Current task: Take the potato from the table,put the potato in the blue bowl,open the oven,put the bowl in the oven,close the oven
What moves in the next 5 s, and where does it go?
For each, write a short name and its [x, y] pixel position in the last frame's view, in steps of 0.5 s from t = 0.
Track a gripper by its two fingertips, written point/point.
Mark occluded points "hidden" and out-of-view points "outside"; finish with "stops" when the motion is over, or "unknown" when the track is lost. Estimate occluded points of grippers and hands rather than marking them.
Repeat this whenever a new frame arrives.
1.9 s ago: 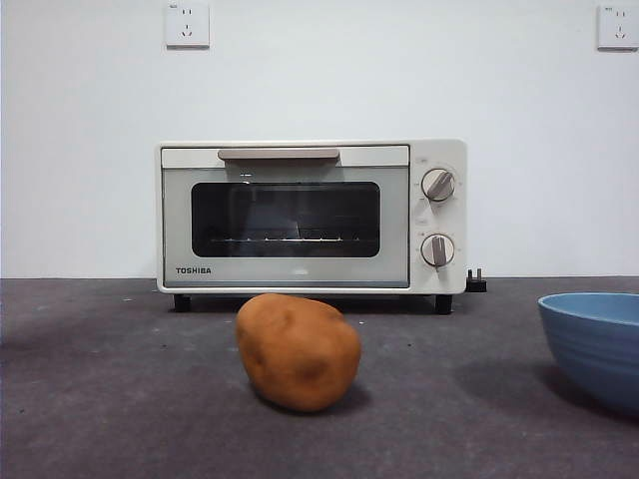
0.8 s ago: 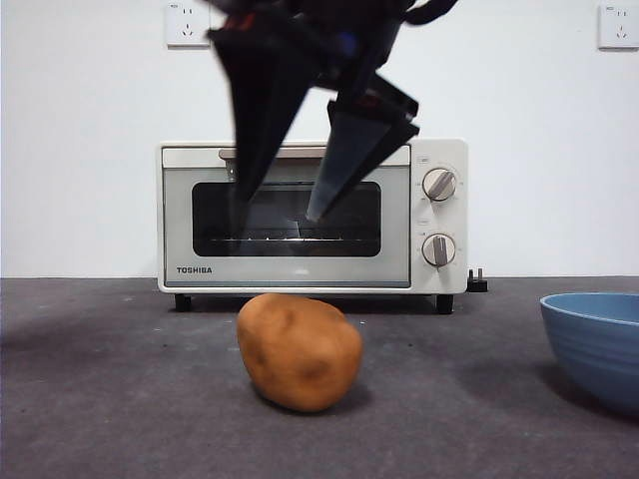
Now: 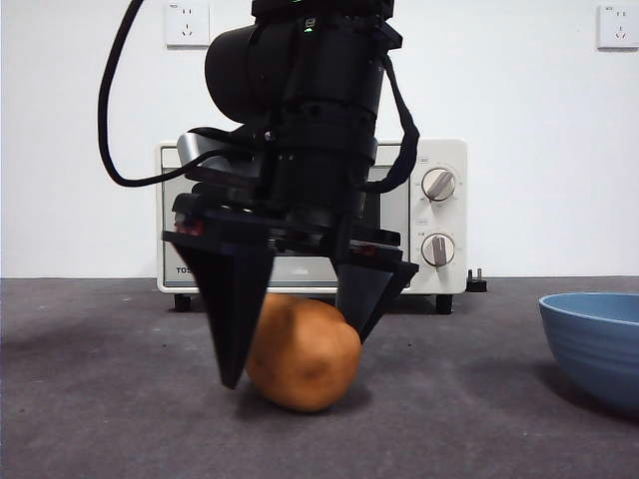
orange-brown potato: [299, 352] [343, 245] [525, 136] [632, 237] [626, 276] [623, 315] [624, 337] stops
left gripper: outside outside outside outside outside outside outside [170, 84]/[174, 79] [246, 116]/[250, 112] [249, 143]/[253, 139] [251, 152]/[256, 149]
right gripper: [230, 388]/[346, 357] [310, 271]/[393, 252] [501, 165]/[564, 137] [622, 272]/[637, 258] [611, 310]/[637, 296] [604, 321]/[637, 307] [603, 306]/[637, 294] outside outside outside outside

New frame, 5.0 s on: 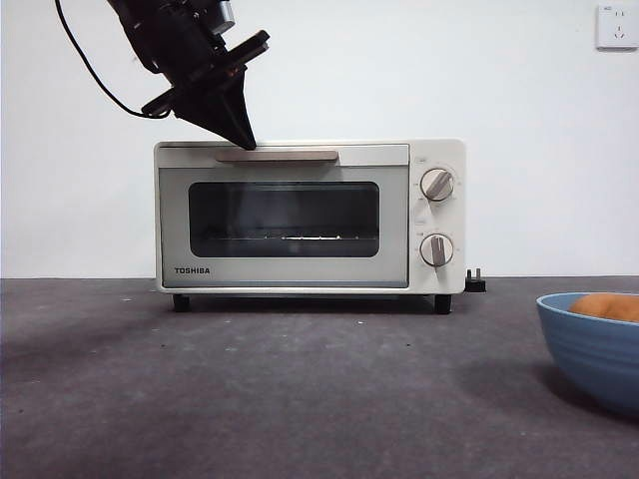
orange-brown potato: [624, 337] [624, 337] [624, 337] [624, 337] [624, 337] [624, 337] [624, 337] [624, 337] [590, 252] hidden hidden
blue bowl: [632, 353] [632, 353] [632, 353] [632, 353] [632, 353] [632, 353] [632, 353] [632, 353] [585, 267] [452, 197] [335, 183]
oven door with glass window: [284, 217] [277, 221] [272, 252] [270, 287] [270, 293] stops
left gripper: [251, 151]/[256, 148] [267, 174]/[273, 171] [257, 253]/[264, 251] [257, 282]/[264, 280] [213, 56]/[223, 54] outside outside outside outside outside outside
right gripper: outside outside outside outside outside outside outside outside [637, 239]/[637, 243] [514, 205]/[516, 210] [386, 195]/[391, 200]

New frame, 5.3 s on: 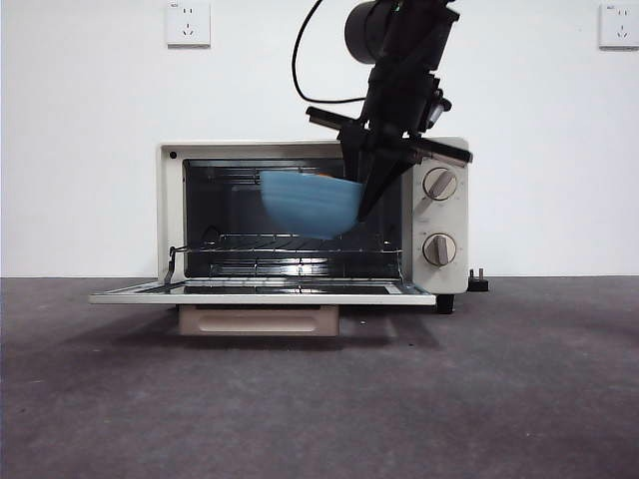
orange-brown potato: [318, 197] [325, 199] [326, 200] [323, 206] [313, 211] [304, 210] [310, 212] stops
blue bowl: [310, 204] [318, 207] [317, 209] [317, 215] [312, 217] [301, 216] [306, 220] stops
right gripper: [355, 216]/[360, 222] [358, 216]/[363, 222] [356, 217]/[361, 223] [353, 220]/[363, 228] [345, 204]/[362, 214] [338, 175]/[358, 182] [346, 151]/[369, 160] [350, 108]/[377, 117] outside outside outside

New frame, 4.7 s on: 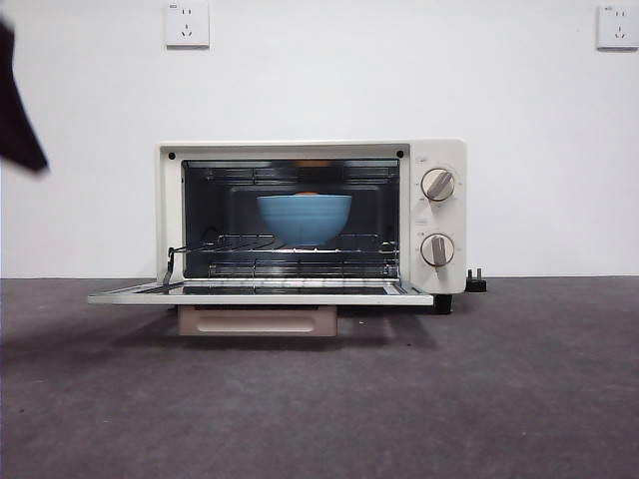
blue bowl: [306, 220] [306, 220] [306, 219] [307, 208] [310, 206] [312, 212] stops
oven door with glass window: [270, 293] [270, 293] [270, 291] [273, 257] [282, 218] stops
left gripper: [41, 174]/[48, 168] [70, 340]/[75, 335] [111, 331]/[115, 327] [145, 287]/[148, 283] [176, 190]/[179, 187] [183, 151]/[185, 147] outside outside outside outside outside

